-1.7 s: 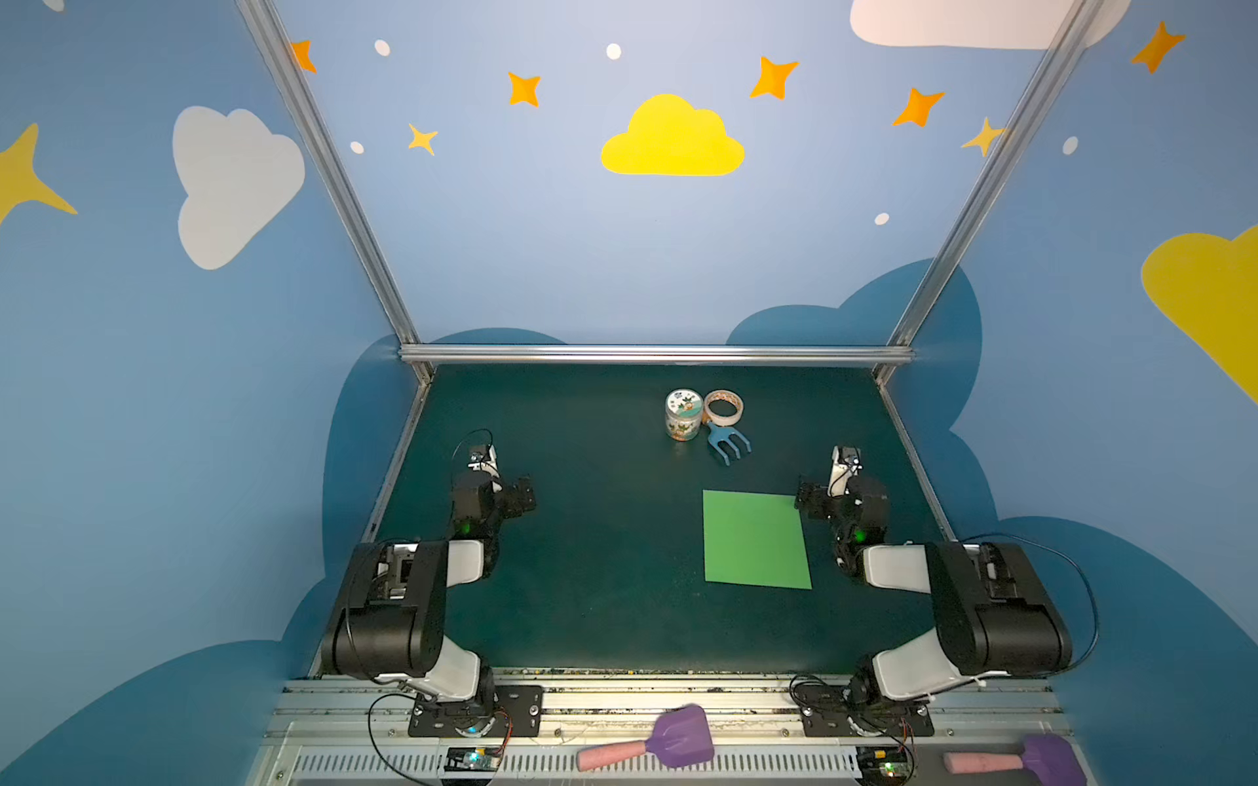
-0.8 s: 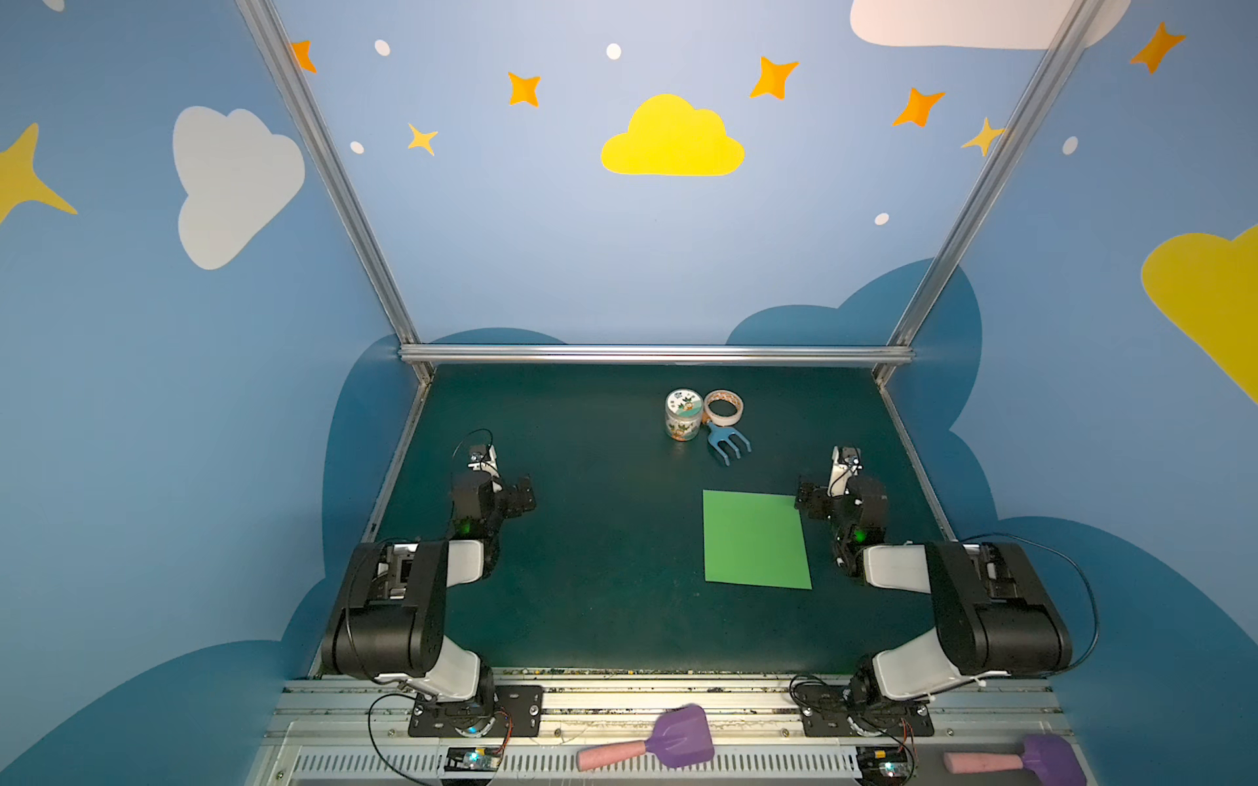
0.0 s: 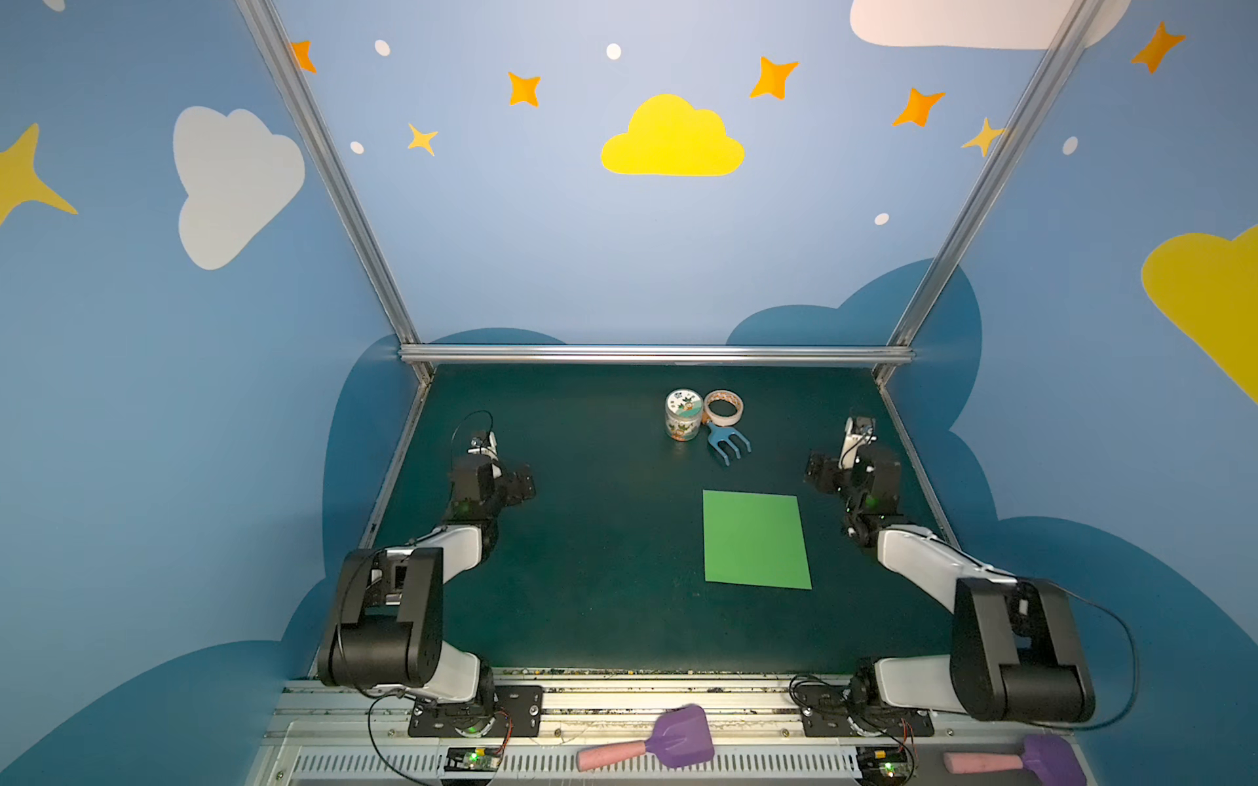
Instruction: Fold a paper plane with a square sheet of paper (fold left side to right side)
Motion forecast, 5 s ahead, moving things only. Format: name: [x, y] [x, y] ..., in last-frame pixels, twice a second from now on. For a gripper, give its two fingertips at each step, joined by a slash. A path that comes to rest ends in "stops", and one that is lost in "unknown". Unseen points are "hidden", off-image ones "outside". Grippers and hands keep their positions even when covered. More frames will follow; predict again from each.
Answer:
left gripper: [531, 479]/[533, 495] [553, 480]/[556, 500] [576, 481]/[580, 504] [591, 483]/[595, 510] [609, 482]/[613, 511] [671, 483]/[671, 512] [714, 504]/[709, 530] [735, 519]/[727, 542] stops
right gripper: [810, 462]/[806, 477] [778, 482]/[773, 497] [746, 503]/[741, 517] [706, 515]/[700, 529] [704, 499]/[698, 514] [769, 498]/[761, 512] [801, 518]/[801, 535] [805, 537]/[817, 559] [787, 535]/[803, 559] stops

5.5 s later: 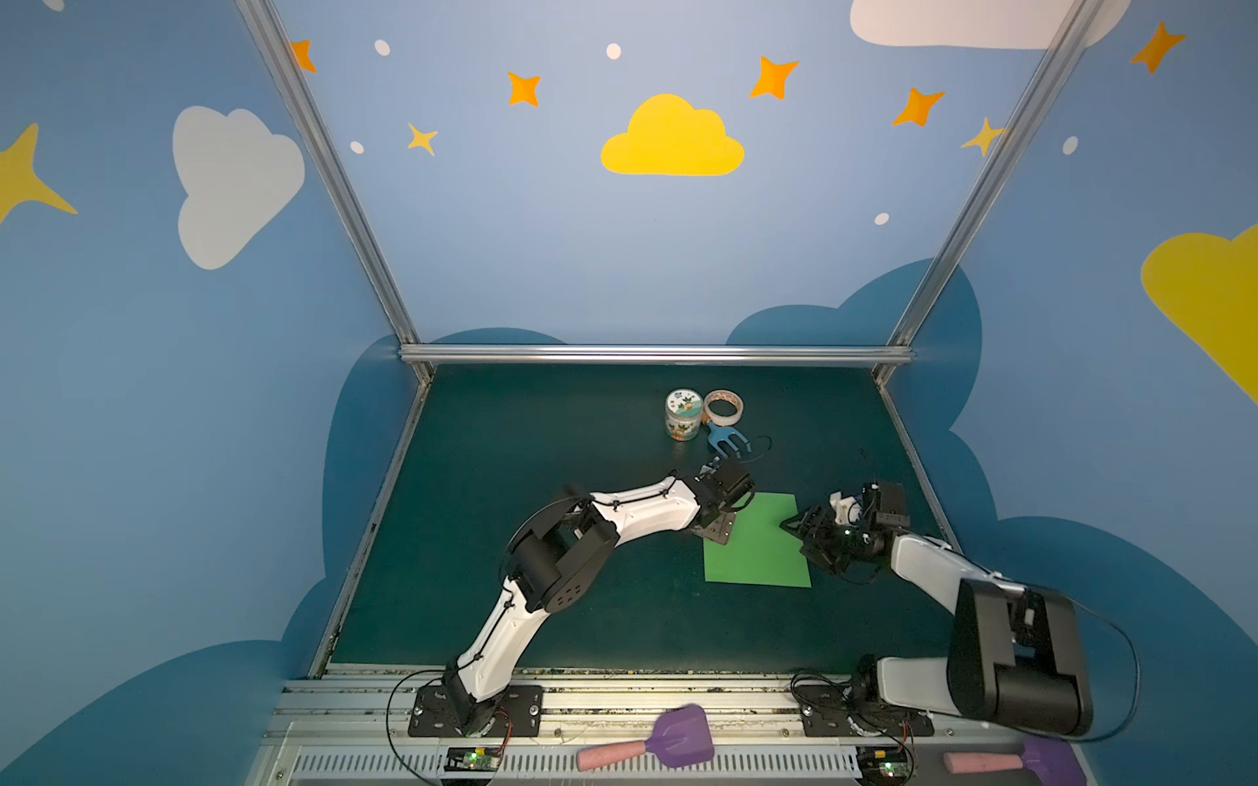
left gripper: [733, 519]/[725, 542] [726, 515]/[718, 541] [725, 515]/[717, 540] [725, 515]/[717, 540] [725, 515]/[717, 540] [725, 515]/[717, 540] [723, 511]/[716, 536] [721, 505]/[714, 531] [723, 502]/[719, 526] [729, 501]/[727, 523] [745, 505]/[745, 523]
right gripper: [780, 525]/[800, 550] [785, 545]/[809, 569] [773, 536]/[794, 561] [786, 515]/[807, 541] [787, 508]/[809, 532] [775, 507]/[798, 527] [771, 509]/[790, 526] [769, 512]/[783, 525] [770, 523]/[780, 532] [773, 540]/[780, 544] [773, 540]/[780, 544]

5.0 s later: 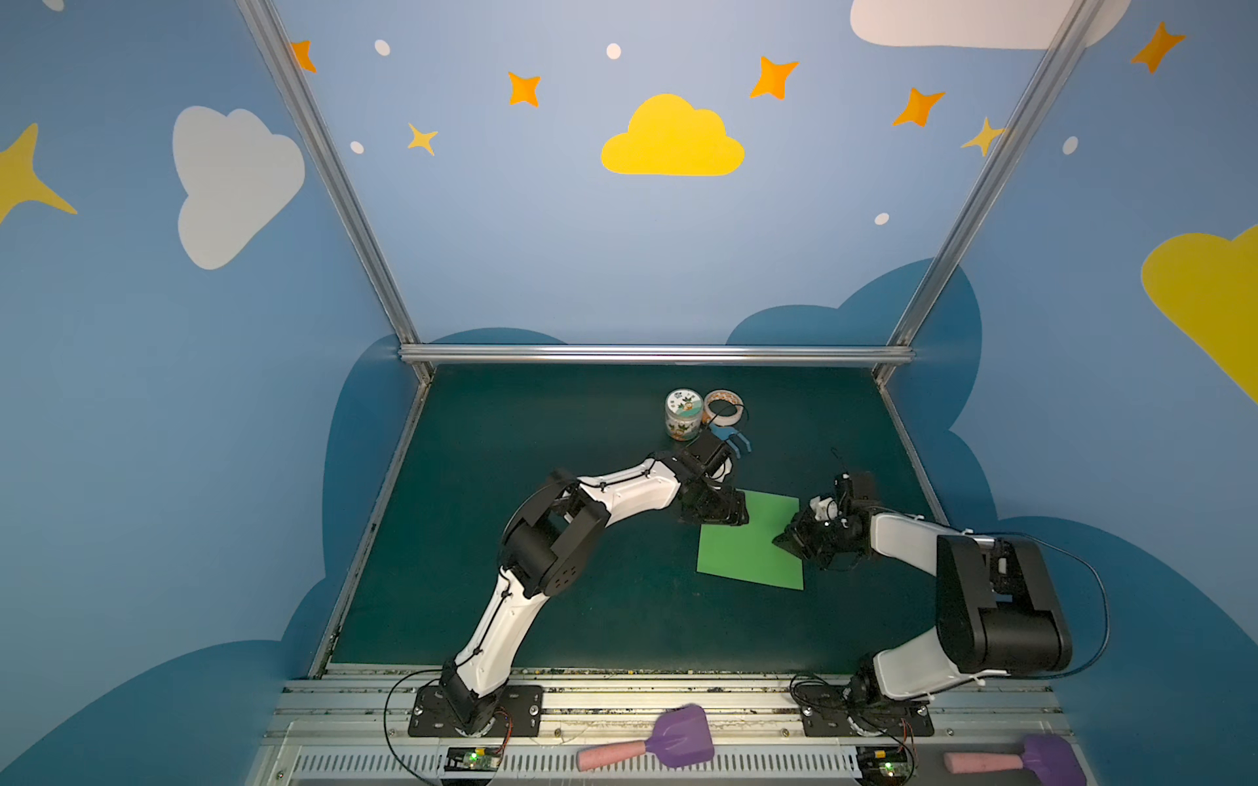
left gripper: [745, 505]/[745, 523] [723, 513]/[721, 536] [735, 525]/[735, 544] [738, 531]/[738, 550] [740, 541]/[739, 556] [746, 534]/[745, 549] [740, 507]/[741, 522] [724, 494]/[722, 510] [730, 502]/[728, 519] [737, 510]/[735, 527] [741, 514]/[739, 532]
right gripper: [773, 540]/[780, 544] [773, 540]/[780, 544] [773, 540]/[780, 544] [773, 540]/[780, 544] [773, 540]/[780, 544] [773, 540]/[780, 544] [773, 540]/[780, 544] [774, 539]/[782, 545] [776, 535]/[787, 545] [779, 532]/[792, 546] [790, 503]/[809, 522]

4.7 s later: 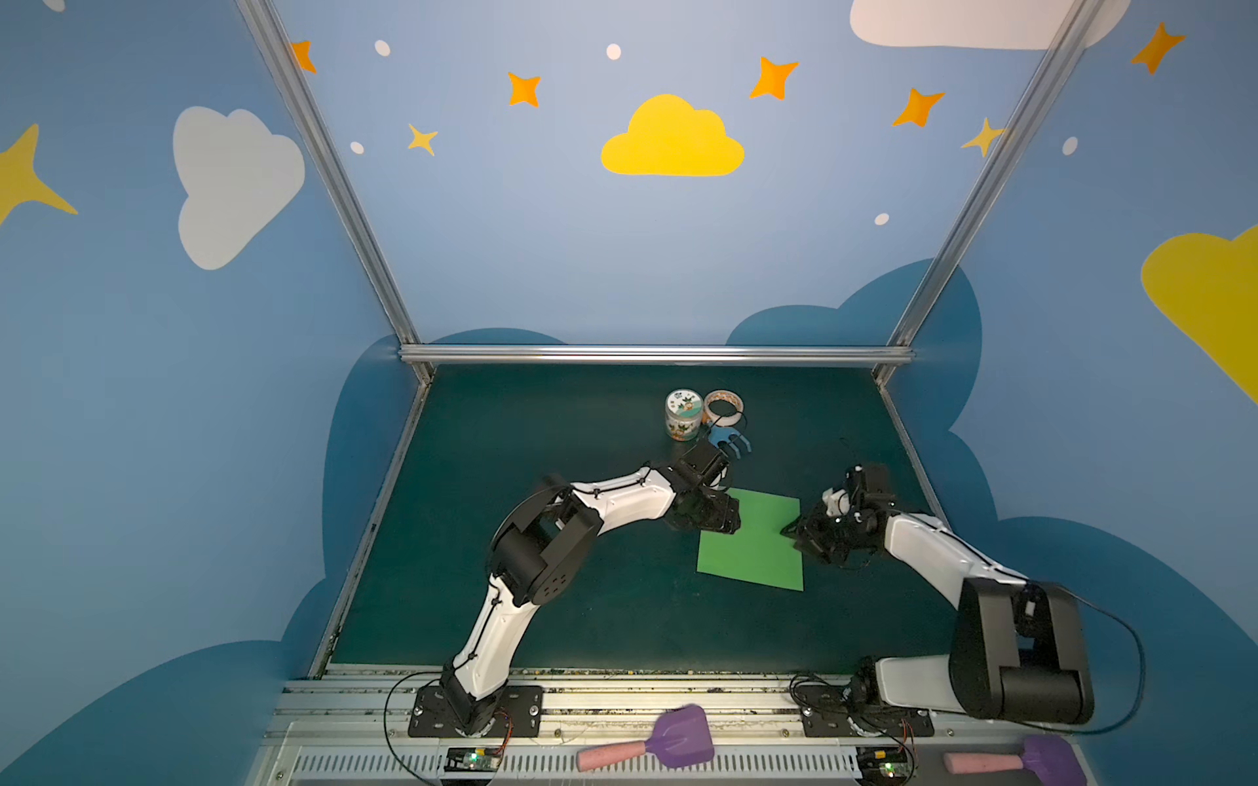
left gripper: [739, 513]/[737, 531] [740, 517]/[738, 534] [736, 524]/[734, 542] [728, 526]/[727, 545] [714, 521]/[717, 540] [728, 523]/[731, 540] [743, 526]/[744, 539] stops
right gripper: [780, 531]/[794, 546] [790, 497]/[810, 517] [783, 496]/[804, 515] [776, 508]/[798, 528] [769, 538]/[794, 562] [775, 551]/[798, 576] [782, 563]/[802, 590] [784, 563]/[802, 590] [782, 556]/[798, 582] [767, 529]/[788, 556] [767, 507]/[792, 531]

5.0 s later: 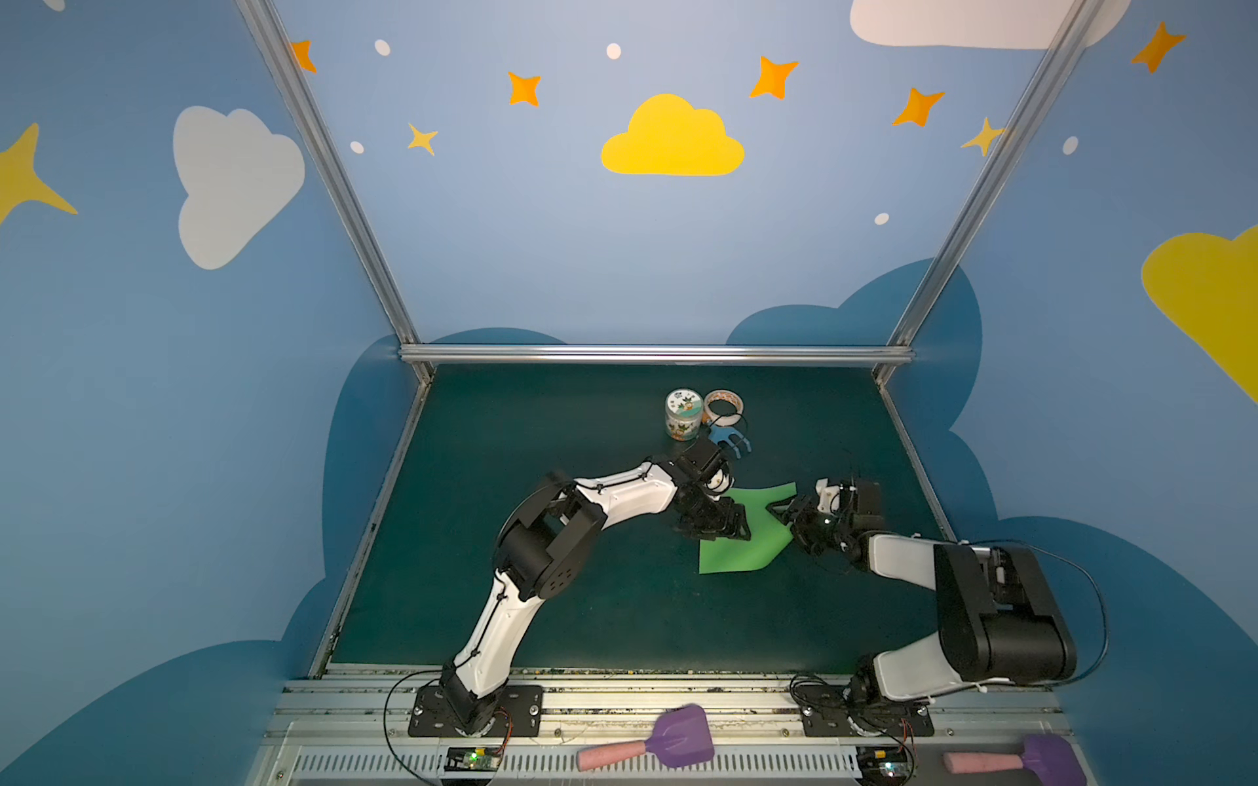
green square paper: [747, 529] [752, 532] [750, 516] [732, 456] [706, 419] [706, 420] [711, 422] [719, 429] [718, 439] [718, 450] [697, 484]
left gripper: [747, 527]/[749, 538] [747, 527]/[749, 538] [701, 497]/[706, 510] [657, 455]/[669, 467] [653, 418]/[667, 425] [662, 413]/[668, 420] [673, 414]/[673, 420] [679, 422]/[679, 428] [677, 430]/[677, 436] [675, 439]/[675, 445] [655, 467]/[655, 474]
right gripper: [767, 507]/[792, 531] [772, 507]/[785, 515] [768, 485]/[775, 491] [737, 424]/[741, 430] [713, 383]/[716, 389] [718, 383]/[721, 389] [727, 384]/[729, 390] [737, 392]/[738, 398] [740, 410]/[742, 416] [744, 427]/[746, 433] [730, 461]/[733, 467]

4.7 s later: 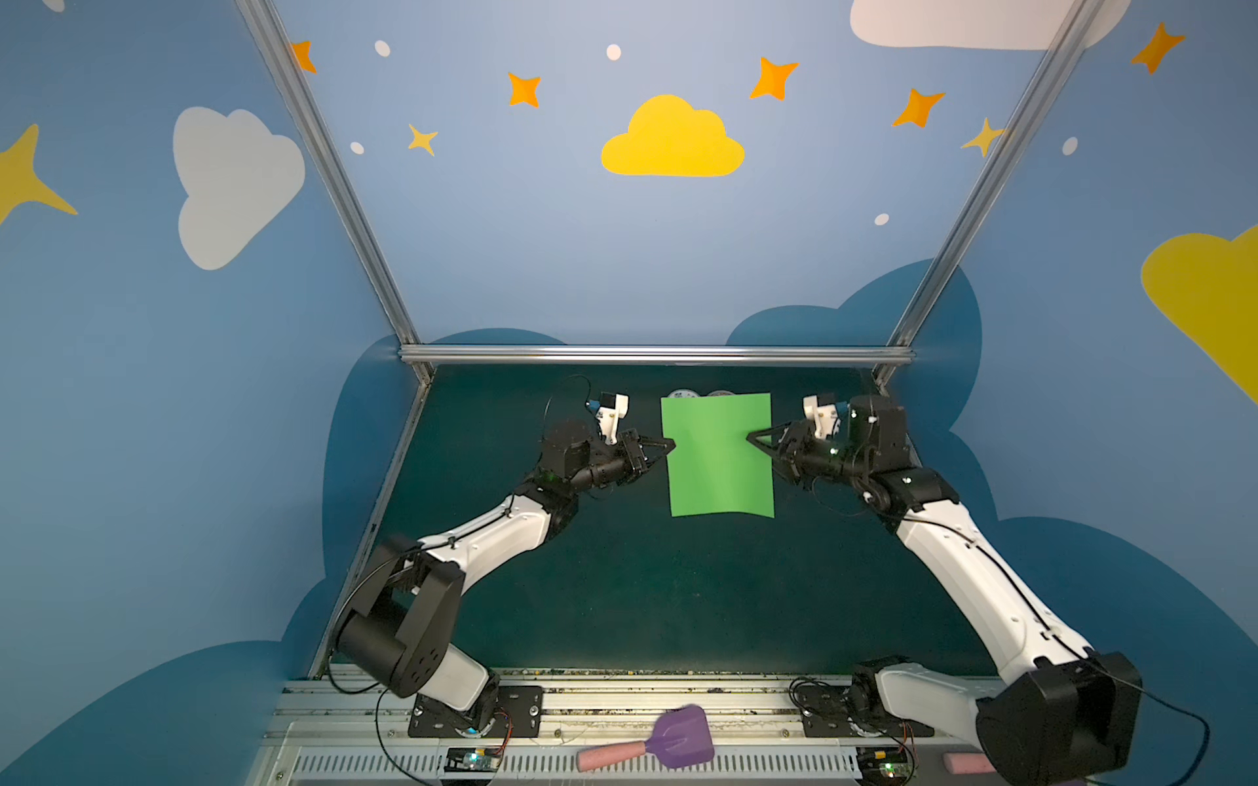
green square paper: [717, 454] [684, 504] [651, 554] [651, 552] [662, 553] stops
left gripper: [674, 442]/[674, 448] [643, 484]/[643, 491] [611, 527]/[611, 534] [617, 522]/[617, 530] [655, 523]/[653, 531] [679, 529]/[677, 536] [687, 533]/[685, 539] [690, 534]/[688, 540] [690, 532]/[688, 538] [680, 527]/[680, 534] [664, 520]/[667, 531]
right gripper: [745, 434]/[747, 440] [719, 479]/[723, 485] [694, 525]/[700, 531] [682, 525]/[686, 531] [680, 525]/[684, 531] [684, 518]/[689, 524] [691, 507]/[698, 513] [689, 509]/[696, 515] [682, 515]/[688, 521] stops

